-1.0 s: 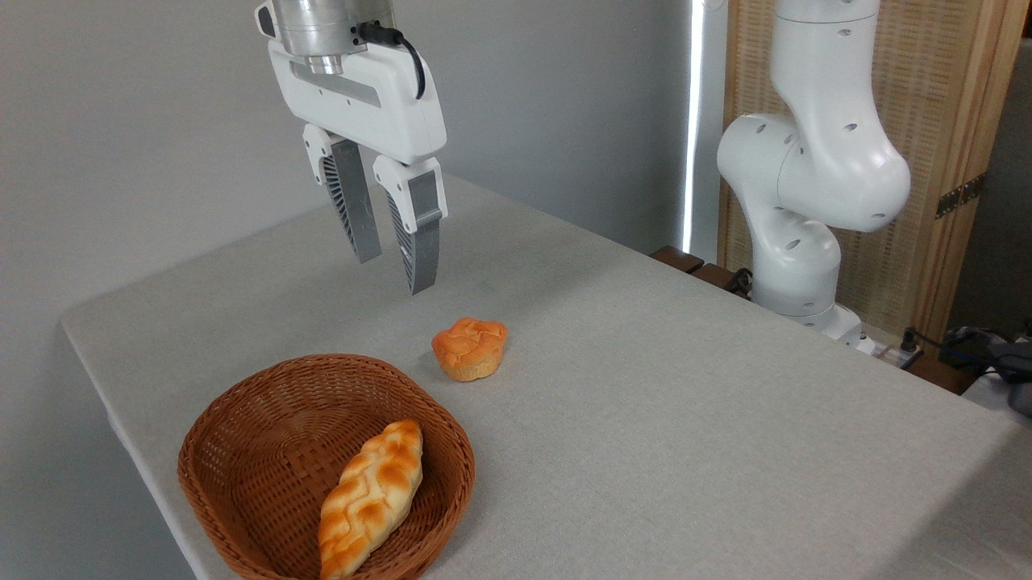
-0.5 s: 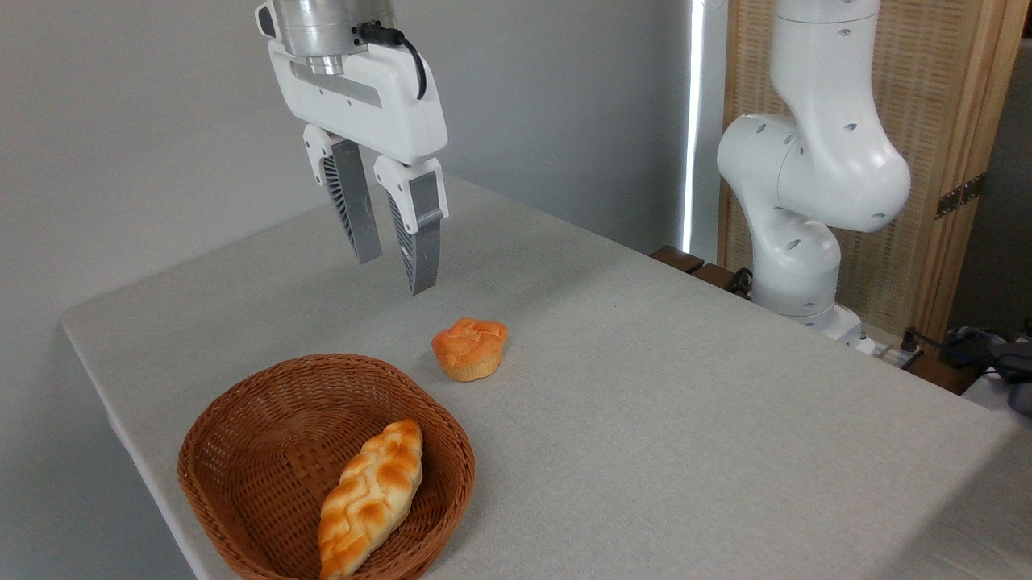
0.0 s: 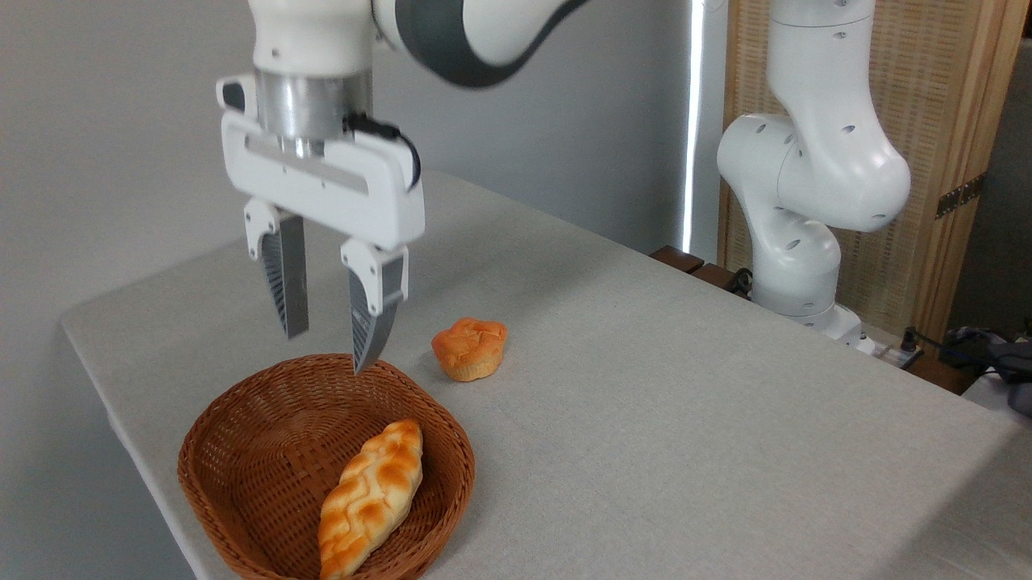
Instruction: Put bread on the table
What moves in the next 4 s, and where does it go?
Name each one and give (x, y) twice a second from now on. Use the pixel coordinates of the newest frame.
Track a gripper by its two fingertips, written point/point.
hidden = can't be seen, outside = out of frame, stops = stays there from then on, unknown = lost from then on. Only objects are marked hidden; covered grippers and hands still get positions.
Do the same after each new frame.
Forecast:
long braided bread loaf: (371, 499) (371, 499) (371, 501) (371, 504) (369, 504) (427, 390) (468, 376) (504, 387) (541, 397)
robot gripper: (297, 335)/(363, 371) (307, 431)/(381, 460) (337, 464)/(406, 487) (351, 473)/(408, 493) (356, 474)/(402, 491) (417, 360)/(454, 380) (447, 331)/(485, 356) (471, 323)/(512, 353) (494, 316)/(538, 350)

